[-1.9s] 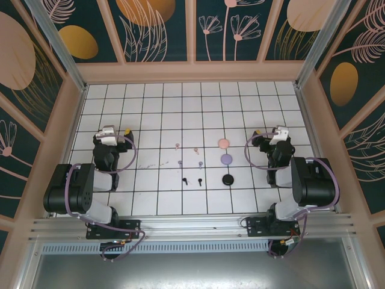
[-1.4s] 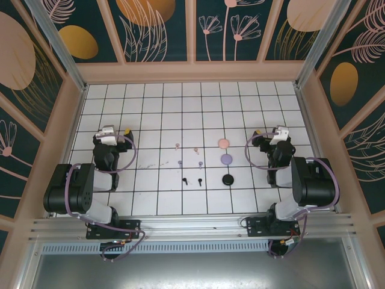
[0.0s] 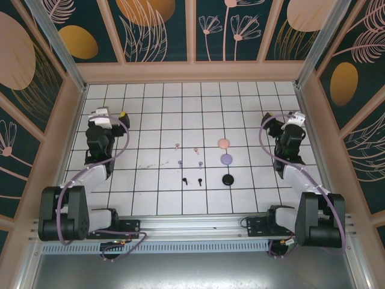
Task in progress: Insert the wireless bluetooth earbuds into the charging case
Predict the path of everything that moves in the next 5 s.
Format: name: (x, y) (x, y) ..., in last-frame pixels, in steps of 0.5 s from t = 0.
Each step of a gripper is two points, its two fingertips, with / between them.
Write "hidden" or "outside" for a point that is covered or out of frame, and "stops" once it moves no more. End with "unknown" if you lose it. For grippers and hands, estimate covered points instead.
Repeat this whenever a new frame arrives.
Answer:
black charging case: (228, 179) (228, 179) (228, 179) (228, 179) (228, 179) (228, 179) (228, 179) (228, 179) hidden (196, 117) (188, 116)
robot's left gripper: (101, 115)/(122, 113) (110, 106)/(128, 103) (130, 120)/(143, 113) (149, 132)/(165, 125) (148, 127)/(165, 121) (149, 127)/(166, 121) (150, 126)/(167, 120) (150, 126)/(166, 120) (151, 127)/(166, 122) (155, 130)/(168, 130) (165, 128)/(174, 128)
robot's right gripper: (271, 114)/(290, 122) (249, 111)/(268, 117) (219, 149)/(237, 152) (221, 164)/(239, 172) (224, 171)/(239, 180) (223, 175)/(237, 183) (223, 176)/(235, 183) (225, 178)/(235, 182) (220, 174)/(229, 178) (196, 123)/(204, 128) (186, 111)/(192, 117)

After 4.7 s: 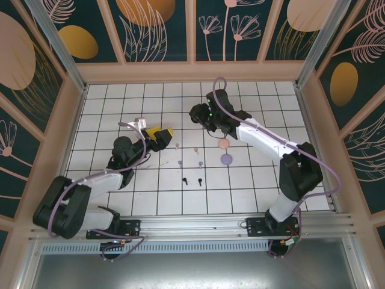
black charging case: (196, 117) (185, 115) (178, 113) (176, 113) (177, 113) (177, 114) (184, 116) (188, 119) stops
robot's left gripper: (160, 128)/(171, 129) (168, 123)/(176, 123) (173, 119)/(179, 119) (174, 116)/(179, 116) (177, 116)/(179, 116) (177, 117)/(179, 117) (184, 117)/(185, 118) (189, 123)/(190, 123) stops
robot's right gripper: (192, 114)/(199, 120) (179, 111)/(185, 118) (173, 110)/(179, 116) (172, 110)/(179, 116) (173, 110)/(180, 117) (179, 100)/(190, 111) (203, 116)/(215, 116) (197, 125)/(205, 120) (193, 121)/(200, 117) (199, 114)/(205, 112) (201, 119)/(205, 116)

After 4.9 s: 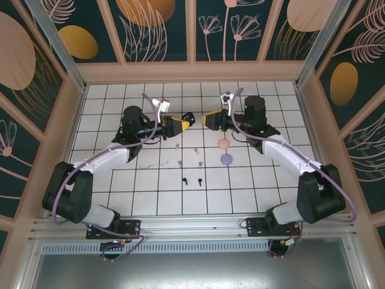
robot's left gripper: (187, 123)/(188, 124) (187, 122)/(188, 123) (187, 122)/(188, 123) (187, 122)/(188, 123) (187, 122)/(188, 123) (183, 120)/(189, 124) (179, 104)/(188, 113) (185, 117)/(190, 122) (187, 118)/(190, 122) (188, 120)/(190, 123) (189, 121)/(190, 123)
robot's right gripper: (202, 118)/(207, 115) (195, 121)/(198, 118) (193, 118)/(196, 117) (192, 120)/(195, 118) (191, 118)/(192, 118) (193, 115)/(193, 115) (199, 112)/(199, 112) (200, 118)/(200, 118) (195, 118)/(195, 118) stops

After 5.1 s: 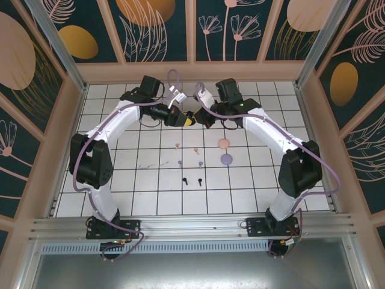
black charging case: (190, 118) (181, 113) (163, 112) (143, 108) (137, 107) (135, 108) (133, 108) (133, 108) (135, 109) (146, 114) (163, 122)
robot's left gripper: (189, 120)/(190, 122) (180, 116)/(182, 118) (164, 114)/(167, 115) (142, 110)/(146, 112) (136, 111)/(139, 112) (135, 111)/(139, 112) (135, 111)/(139, 111) (135, 111)/(139, 111) (136, 111)/(140, 112) (146, 116)/(149, 118) (165, 127)/(168, 130)
robot's right gripper: (194, 117)/(195, 116) (200, 114)/(209, 108) (186, 153)/(196, 149) (184, 174)/(194, 170) (182, 180)/(190, 177) (181, 181)/(188, 178) (182, 180)/(189, 178) (184, 180)/(188, 178) (184, 179)/(187, 178) (187, 154)/(189, 153) (194, 113)/(197, 113)

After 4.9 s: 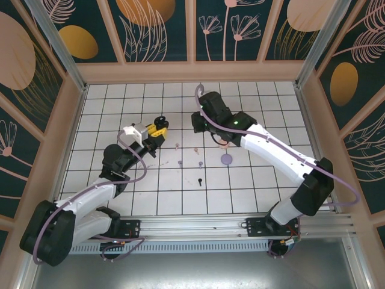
black charging case: (161, 123) (171, 119) (177, 116) (179, 116) (180, 116) (180, 117) (180, 117) (179, 116) (178, 116) (173, 117) (168, 114)
robot's left gripper: (162, 126)/(165, 128) (173, 125)/(175, 128) (178, 119)/(181, 123) (180, 119)/(182, 123) (182, 119)/(184, 123) (181, 119)/(184, 123) (181, 120)/(183, 124) (181, 121)/(183, 125) (179, 118)/(182, 122) (174, 120)/(177, 123) (169, 117)/(173, 120)
robot's right gripper: (195, 119)/(198, 118) (189, 105)/(192, 104) (183, 114)/(185, 112) (181, 114)/(183, 112) (179, 115)/(181, 113) (179, 114)/(181, 113) (179, 116)/(180, 115) (176, 121)/(180, 117) (176, 116)/(189, 107) (198, 126)/(213, 126) (201, 169)/(215, 170)

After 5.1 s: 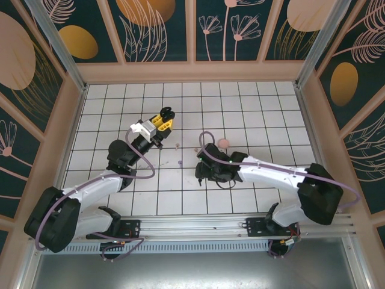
black charging case: (167, 114) (159, 113) (158, 113) (158, 113) (159, 113) (161, 114) (166, 114) (170, 114) (173, 113) stops
black earbud: (170, 116) (161, 114) (161, 115) (160, 115) (161, 115) (163, 116) (169, 116) hidden hidden hidden hidden
robot's left gripper: (168, 116)/(171, 120) (160, 115)/(164, 118) (159, 115)/(163, 118) (159, 116)/(163, 119) (159, 116)/(163, 119) (161, 117)/(165, 120) (167, 117)/(171, 121) (173, 116)/(176, 120) stops
robot's right gripper: (200, 172)/(214, 174) (197, 178)/(207, 179) (195, 179)/(203, 179) (197, 179)/(203, 180) (199, 179)/(202, 180) (198, 168)/(201, 168) (194, 115)/(197, 115) (184, 97)/(187, 97) (177, 102)/(180, 101) (175, 107)/(178, 106) (176, 108)/(179, 108)

